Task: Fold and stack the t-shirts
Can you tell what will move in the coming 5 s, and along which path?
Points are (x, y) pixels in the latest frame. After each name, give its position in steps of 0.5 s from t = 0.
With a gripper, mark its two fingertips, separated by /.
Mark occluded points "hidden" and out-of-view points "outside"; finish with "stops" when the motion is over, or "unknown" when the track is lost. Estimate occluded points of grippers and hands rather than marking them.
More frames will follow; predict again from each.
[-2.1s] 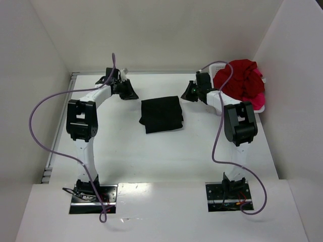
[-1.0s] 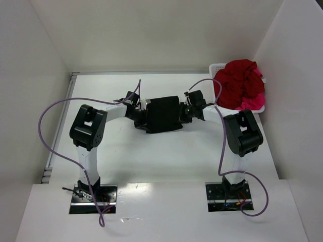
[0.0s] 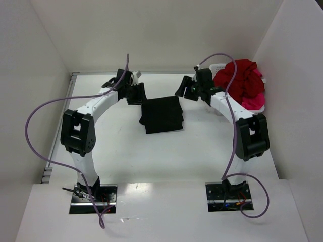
robot's left gripper: (141, 104)/(148, 103) (130, 103)/(142, 102) (127, 111)/(140, 110) (121, 110)/(136, 109) (120, 110)/(135, 109) (124, 110)/(139, 109) (129, 115)/(143, 113) (133, 116)/(146, 113) (138, 118)/(149, 114) (147, 116)/(155, 112) (150, 119)/(157, 112)
robot's right gripper: (176, 94)/(184, 97) (178, 99)/(193, 102) (186, 103)/(201, 107) (188, 104)/(203, 108) (187, 103)/(202, 108) (181, 97)/(196, 101) (174, 101)/(187, 104) (174, 102)/(175, 102) (179, 108)/(179, 108) (176, 109)/(176, 109) (173, 108)/(173, 108)

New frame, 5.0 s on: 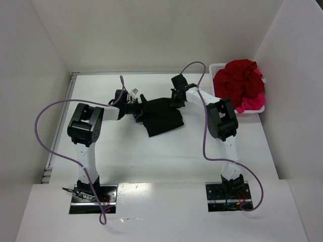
folded black t-shirt: (162, 116) (163, 119) (161, 118) (153, 114) (140, 104) (117, 93) (98, 89) (93, 90) stops
robot's left gripper: (150, 119)/(157, 112) (152, 121)/(157, 114) (153, 119)/(153, 119) (146, 111)/(146, 111) (131, 103)/(131, 103) (108, 94)/(108, 94) (88, 90)/(89, 89) (67, 86)/(81, 81) (114, 82)/(128, 81) (109, 92)/(121, 93) (109, 97)/(113, 97)
robot's right gripper: (173, 108)/(173, 108) (174, 111)/(174, 111) (175, 114)/(175, 114) (167, 111)/(180, 114) (169, 84)/(184, 88) (172, 87)/(188, 91) (174, 88)/(189, 92) (172, 91)/(187, 96) (175, 93)/(189, 97) (181, 92)/(196, 97) (181, 94)/(196, 99)

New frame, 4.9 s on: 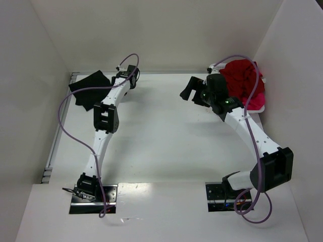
robot's left gripper: (109, 95)/(114, 95) (96, 110)/(100, 110) (84, 109)/(92, 106) (85, 107)/(90, 104) (74, 107)/(79, 102) (68, 102)/(73, 98) (79, 107)/(84, 102) (87, 107)/(89, 100) (85, 108)/(87, 101) (79, 104)/(80, 97) (74, 98)/(75, 92)

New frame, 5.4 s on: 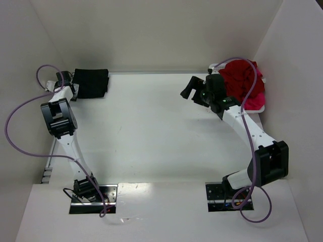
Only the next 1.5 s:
robot's left gripper: (74, 98)/(76, 90) (70, 85)/(78, 72) (104, 91)/(119, 87) (109, 92)/(124, 91)
robot's right gripper: (182, 93)/(196, 99) (181, 87)/(196, 92) (193, 84)/(209, 89) (201, 88)/(215, 93)

